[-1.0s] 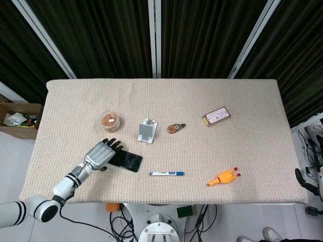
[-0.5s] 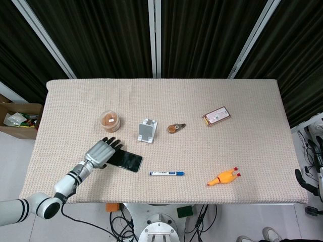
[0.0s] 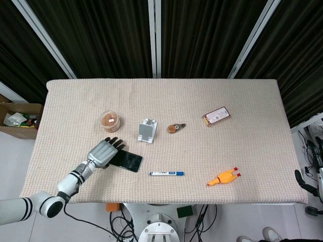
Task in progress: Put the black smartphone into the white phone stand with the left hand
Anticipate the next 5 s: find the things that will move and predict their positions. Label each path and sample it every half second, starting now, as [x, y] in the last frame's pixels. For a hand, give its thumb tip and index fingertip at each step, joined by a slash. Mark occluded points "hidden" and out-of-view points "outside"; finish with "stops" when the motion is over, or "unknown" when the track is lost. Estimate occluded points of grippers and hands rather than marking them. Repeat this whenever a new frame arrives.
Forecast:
black smartphone: [125, 159] [124, 160] [127, 161] [129, 163] [127, 160] [118, 143] [129, 131] [149, 136] [152, 131] [147, 128] [142, 125]
left robot hand: [108, 165]/[124, 146] [107, 164]/[121, 147] [111, 165]/[124, 148] [112, 166]/[126, 150] [111, 164]/[123, 147] [102, 143]/[114, 129] [116, 126]/[133, 120] [138, 126]/[157, 126] [140, 120]/[160, 121] [136, 117]/[155, 117] [131, 116]/[150, 116]
right robot hand: [296, 170]/[308, 141] [296, 170]/[308, 141] [296, 170]/[307, 141] [295, 170]/[307, 141] [295, 170]/[307, 141] [294, 170]/[306, 141] [294, 170]/[306, 141] [297, 171]/[309, 142] [299, 171]/[312, 143] [301, 172]/[315, 144] [303, 173]/[317, 145]

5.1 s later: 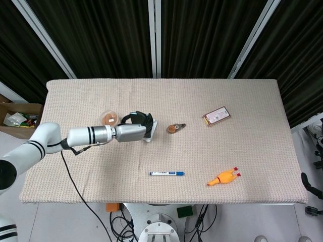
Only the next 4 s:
left robot hand: [130, 116]/[149, 115] [128, 115]/[147, 114] [131, 116]/[151, 115] [134, 117]/[154, 116] [132, 117]/[152, 116] [131, 115]/[149, 109] [133, 112]/[153, 109] [124, 109]/[128, 108] [66, 154]/[49, 120]

